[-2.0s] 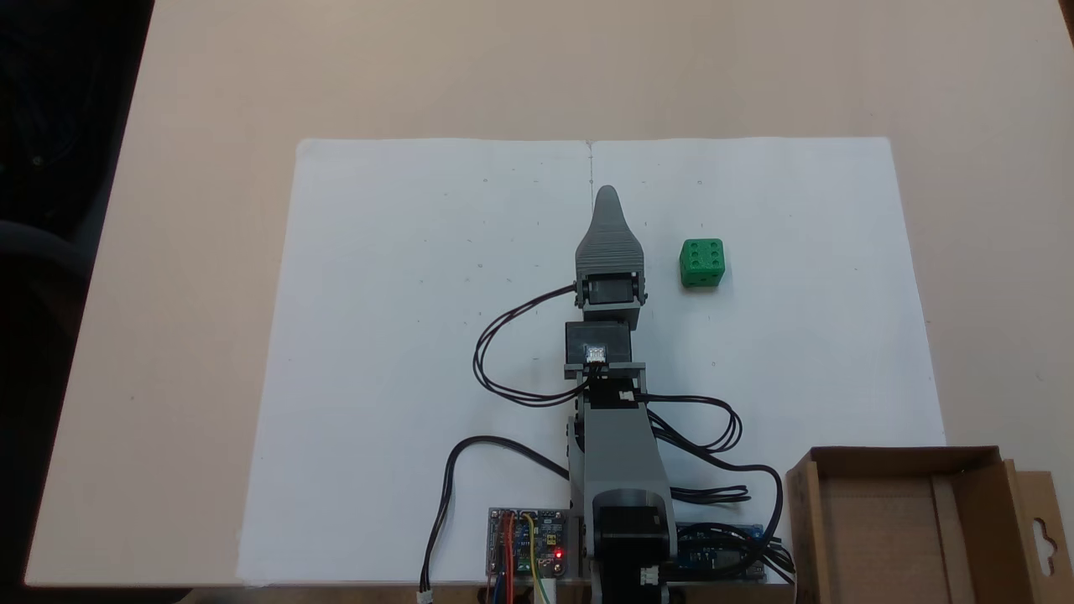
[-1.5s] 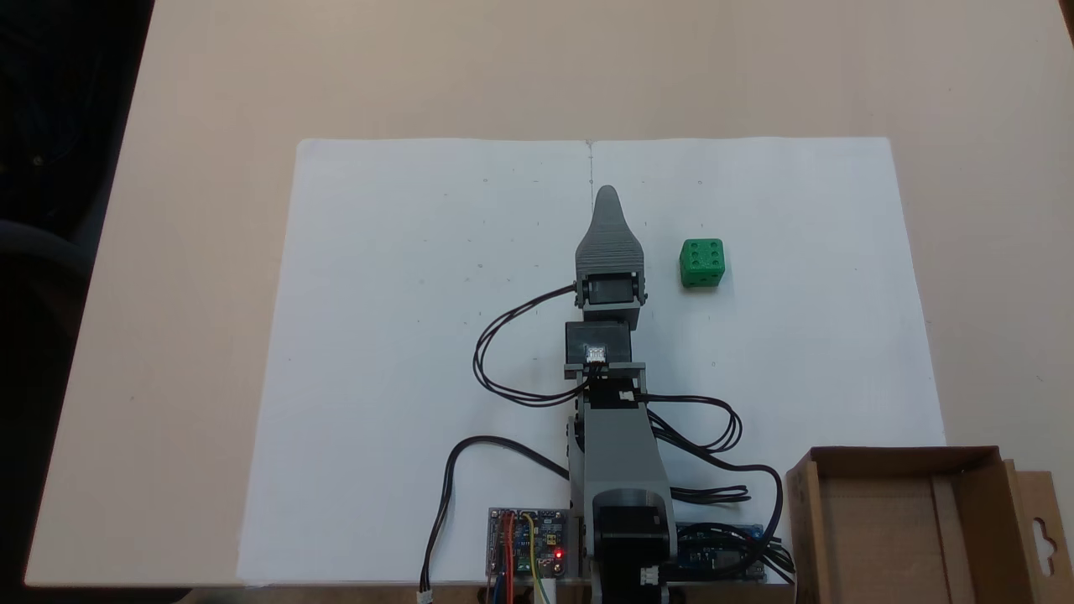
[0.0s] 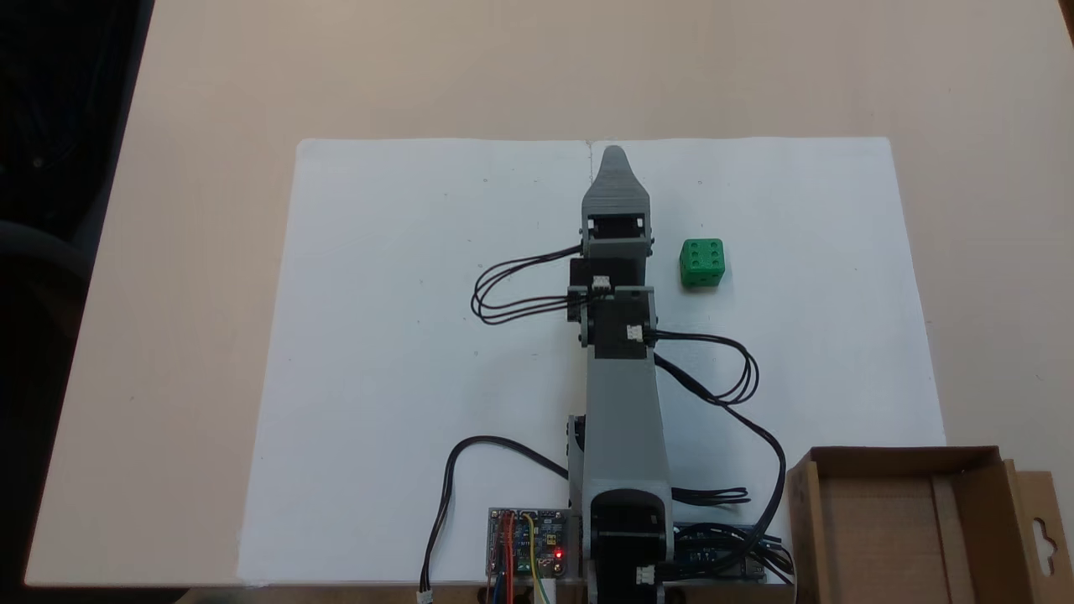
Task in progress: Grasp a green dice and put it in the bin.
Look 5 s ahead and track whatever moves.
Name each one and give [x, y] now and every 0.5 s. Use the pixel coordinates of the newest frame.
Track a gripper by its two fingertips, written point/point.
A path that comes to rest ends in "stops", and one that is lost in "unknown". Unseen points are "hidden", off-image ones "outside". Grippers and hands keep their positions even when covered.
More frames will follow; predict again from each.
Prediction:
gripper: [608, 132]/[605, 182] [610, 159]/[608, 219] [665, 139]/[657, 199] [709, 153]/[702, 211] [726, 174]/[721, 229] [722, 192]/[717, 243] [712, 210]/[708, 259] [706, 204]/[708, 253] [704, 210]/[706, 259] stops

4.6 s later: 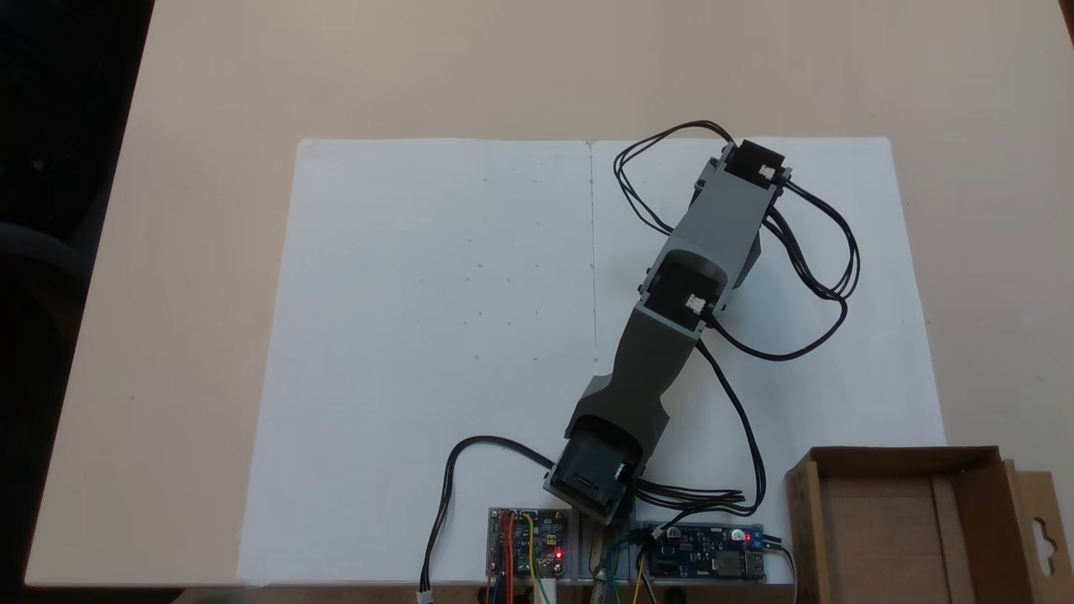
gripper: [708, 210]/[710, 258] [709, 214]/[708, 262] [711, 211]/[705, 259] [710, 214]/[704, 261] [706, 210]/[701, 258] [704, 217]/[701, 263] [704, 217]/[702, 263] [704, 221]/[704, 265] [710, 231]/[709, 264] [716, 227]/[715, 254] [796, 172]/[785, 201]

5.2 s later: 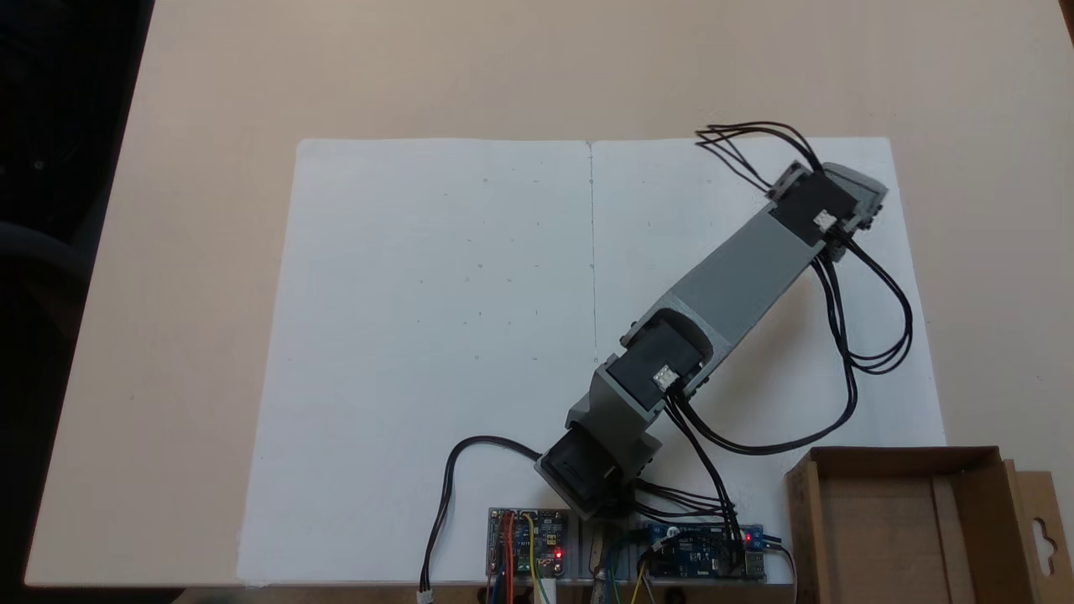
gripper: [861, 162]/[845, 192] [1005, 277]/[973, 301] [997, 448]/[956, 457] [977, 508]/[938, 513] [1039, 522]/[970, 531] outside [992, 60]/[939, 118] [758, 33]/[735, 94] [637, 80]/[630, 134] [614, 178]/[610, 219] [610, 191]/[606, 220]

